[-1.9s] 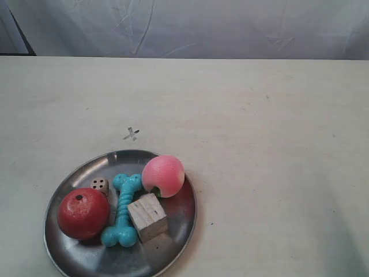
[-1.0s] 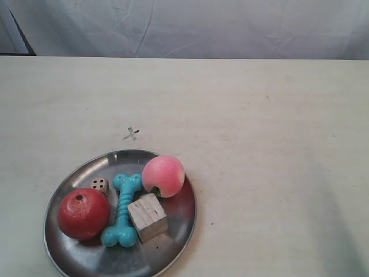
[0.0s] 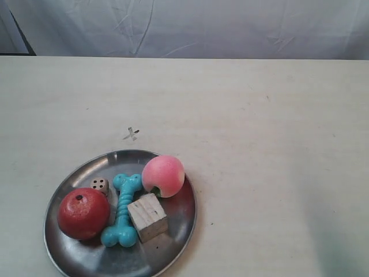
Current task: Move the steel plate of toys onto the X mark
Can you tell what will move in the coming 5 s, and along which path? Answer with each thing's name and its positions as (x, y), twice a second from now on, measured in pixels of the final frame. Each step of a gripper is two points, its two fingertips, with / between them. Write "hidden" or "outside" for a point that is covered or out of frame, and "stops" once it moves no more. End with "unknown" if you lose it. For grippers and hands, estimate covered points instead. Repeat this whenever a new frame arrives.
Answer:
round steel plate of toys: (120, 215) (120, 215) (120, 215) (120, 215) (120, 215) (120, 215) (116, 215) (113, 212) (114, 159) (119, 129) (122, 129)
robot's left gripper: outside outside (19, 133)/(20, 133) (28, 165)/(28, 165) (30, 194)/(37, 190) (36, 219)/(53, 206) (45, 225)/(61, 212) (49, 220)/(53, 218) (53, 166)/(57, 164) (74, 115)/(77, 114) (74, 128)/(77, 126)
robot's right gripper: outside outside (307, 181)/(307, 181) (267, 192)/(267, 192) (227, 204)/(243, 205) (212, 211)/(231, 216) (176, 221)/(195, 225) (176, 222)/(180, 223) (169, 173)/(174, 174) (169, 132)/(173, 134) (171, 138)/(175, 139)

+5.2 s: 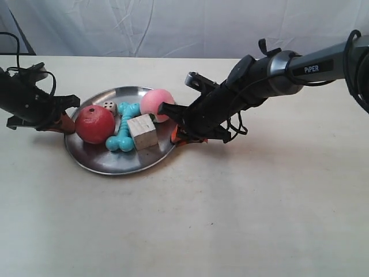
robot's left gripper: (73, 130)/(77, 128) (65, 133)/(80, 129) (54, 119)/(67, 116) (52, 83)/(52, 82) outside outside outside outside outside outside outside
robot's right gripper: (172, 142)/(177, 144) (170, 144)/(179, 146) (175, 135)/(187, 136) (197, 119)/(198, 119) (264, 96)/(264, 96) outside outside outside outside outside outside

